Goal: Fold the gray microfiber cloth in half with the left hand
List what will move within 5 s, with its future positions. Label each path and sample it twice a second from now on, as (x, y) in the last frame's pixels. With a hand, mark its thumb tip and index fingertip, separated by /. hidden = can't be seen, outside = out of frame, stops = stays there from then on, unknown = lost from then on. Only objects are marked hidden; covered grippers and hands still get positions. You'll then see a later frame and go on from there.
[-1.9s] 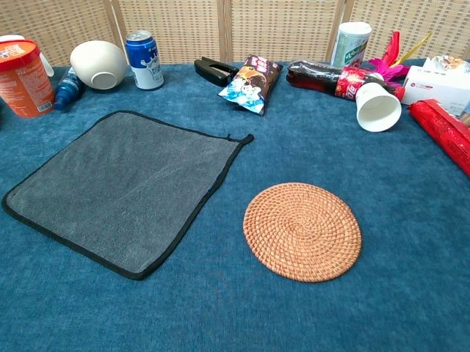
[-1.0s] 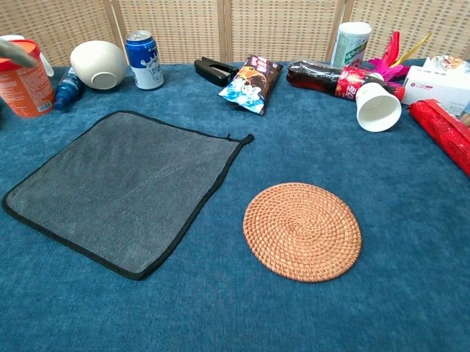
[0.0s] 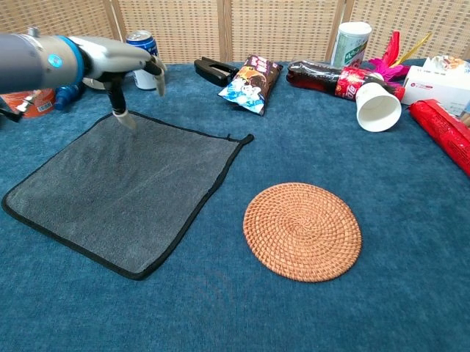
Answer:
silver five-fingered robot hand: (134, 128)/(162, 95) (151, 141)/(175, 110) (159, 145)/(182, 116) (165, 142)/(185, 117) (166, 136)/(183, 118) (167, 133)/(179, 120) (166, 134)/(176, 121) (166, 136)/(175, 124) (166, 138)/(174, 127) (166, 136)/(173, 126) (166, 132)/(173, 123)

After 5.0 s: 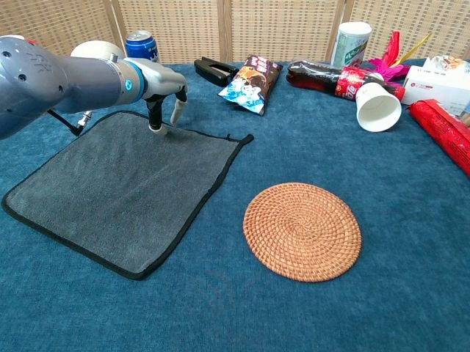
gray and blue microfiber cloth: (123, 189) (123, 189) (123, 189) (123, 189) (123, 189) (122, 188) (121, 188) (121, 191) (114, 195) (110, 201) (109, 205)
silver five-fingered robot hand: (166, 132)/(173, 123) (169, 135)/(175, 126) (167, 133)/(171, 128) (168, 132)/(168, 129) (165, 132)/(165, 129) (159, 132)/(160, 129) (153, 137)/(154, 133) (145, 149)/(146, 144) (130, 160)/(132, 155) (117, 179)/(120, 173) (99, 188)/(102, 181)

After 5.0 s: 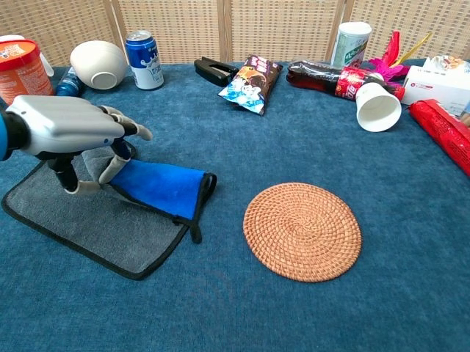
silver five-fingered robot hand: (99, 188)/(102, 181) (90, 199)/(91, 193) (84, 200)/(88, 194) (94, 187)/(123, 170) (93, 196)/(130, 177) (90, 204)/(127, 187) (89, 208)/(118, 195) (93, 208)/(103, 200) (95, 209)/(94, 203) (85, 214)/(82, 207) (68, 222)/(66, 214)

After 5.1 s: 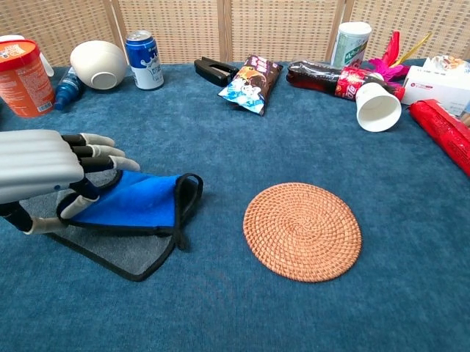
silver five-fingered robot hand: (65, 224)/(63, 216) (51, 218)/(50, 210) (50, 221)/(48, 213) (46, 226)/(44, 218) (43, 232)/(41, 224) (40, 234)/(60, 224) (48, 225)/(82, 211) (101, 232)/(136, 217) (121, 242)/(155, 230) (123, 253)/(156, 243) (130, 258)/(156, 250)

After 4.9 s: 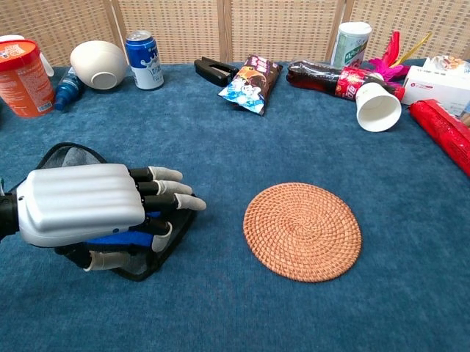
silver five-fingered robot hand: (129, 258)/(156, 250) (132, 257)/(154, 250) (131, 256)/(140, 254) (136, 263)/(144, 259) (140, 272)/(149, 267) (139, 276)/(184, 259) (139, 261)/(214, 222) (133, 231)/(211, 177) (119, 202)/(188, 149) (106, 180)/(156, 144) (101, 177)/(134, 156)

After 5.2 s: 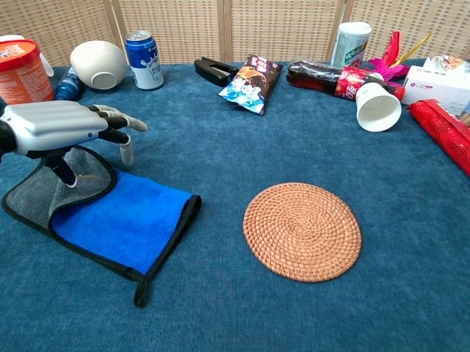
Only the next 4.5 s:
silver five-fingered robot hand: (101, 180)/(128, 164) (98, 178)/(112, 171) (95, 177)/(100, 172) (92, 175)/(91, 171) (65, 179)/(63, 174) (34, 180)/(31, 174) (31, 176)/(48, 158) (44, 172)/(98, 132) (54, 184)/(89, 166) (71, 186)/(89, 175)

